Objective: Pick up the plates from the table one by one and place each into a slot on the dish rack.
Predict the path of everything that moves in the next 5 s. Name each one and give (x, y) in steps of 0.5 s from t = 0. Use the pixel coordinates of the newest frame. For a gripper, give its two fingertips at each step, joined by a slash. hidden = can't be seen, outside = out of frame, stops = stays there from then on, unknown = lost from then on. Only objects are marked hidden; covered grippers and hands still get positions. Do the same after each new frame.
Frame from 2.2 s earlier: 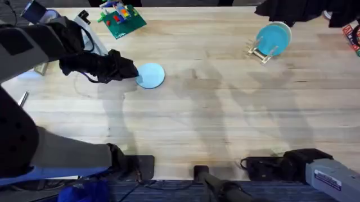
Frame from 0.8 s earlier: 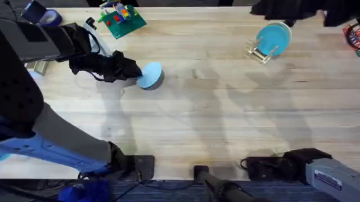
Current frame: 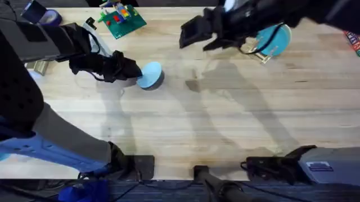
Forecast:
light blue plate: (149, 75) (149, 75) (149, 75) (149, 75) (149, 75) (149, 75) (148, 75) (147, 75) (152, 71) (178, 59) (222, 44)
robot's left gripper: (139, 73)/(139, 73) (139, 73)/(139, 73) (139, 73)/(139, 73) (139, 73)/(139, 73) (139, 73)/(139, 73) (139, 73)/(139, 73) (139, 73)/(139, 73) (138, 74)/(138, 74) (121, 46)/(121, 46) (111, 59)/(111, 59) (109, 89)/(109, 89)
robot's right gripper: (183, 45)/(204, 48) (165, 55)/(185, 62) (153, 61)/(172, 69) (143, 67)/(162, 74) (142, 67)/(160, 76) (144, 67)/(159, 74) (153, 70)/(154, 70) (151, 72)/(151, 72) (153, 64)/(153, 64) (175, 52)/(175, 52) (223, 30)/(223, 30)

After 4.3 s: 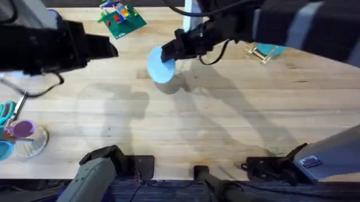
light blue plate: (161, 65) (204, 50) (248, 36) (256, 36) (264, 35) (279, 31) (296, 27) (312, 22) (306, 22) (299, 23) (295, 24)
robot's left gripper: (114, 51)/(114, 51) (109, 80)/(109, 80) (107, 90)/(107, 90) (105, 90)/(110, 90) (90, 91)/(126, 89) stops
robot's right gripper: (165, 59)/(165, 59) (201, 36)/(201, 36) (250, 31)/(250, 31) (266, 29)/(266, 29) (266, 29)/(266, 28) (273, 29)/(273, 29) (302, 30)/(303, 30) (316, 17)/(316, 17) (303, 19)/(303, 19) (303, 16)/(303, 16) (298, 18)/(298, 18)

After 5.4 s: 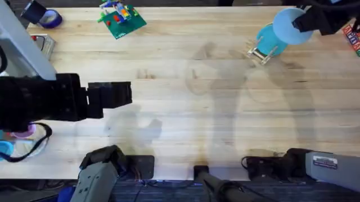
light blue plate: (293, 26) (291, 26) (286, 29) (282, 30) (280, 31) (278, 33) (274, 36) (271, 40) (269, 40) (268, 42) (267, 44)
robot's right gripper: (296, 21)/(296, 21) (294, 21)/(294, 21) (291, 23)/(291, 23) (285, 26)/(285, 26) (284, 27)/(284, 27) (280, 29)/(280, 29) (277, 32)/(277, 32) (273, 35)/(273, 35) (271, 36)/(271, 36) (271, 37)/(272, 36) (272, 38)/(274, 36)

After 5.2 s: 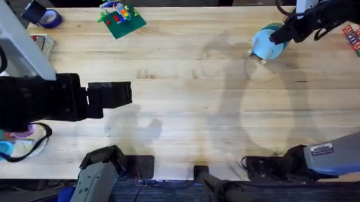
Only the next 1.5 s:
robot's right gripper: (271, 38)/(275, 35) (283, 23)/(288, 19) (295, 17)/(315, 4) (299, 32)/(336, 7)

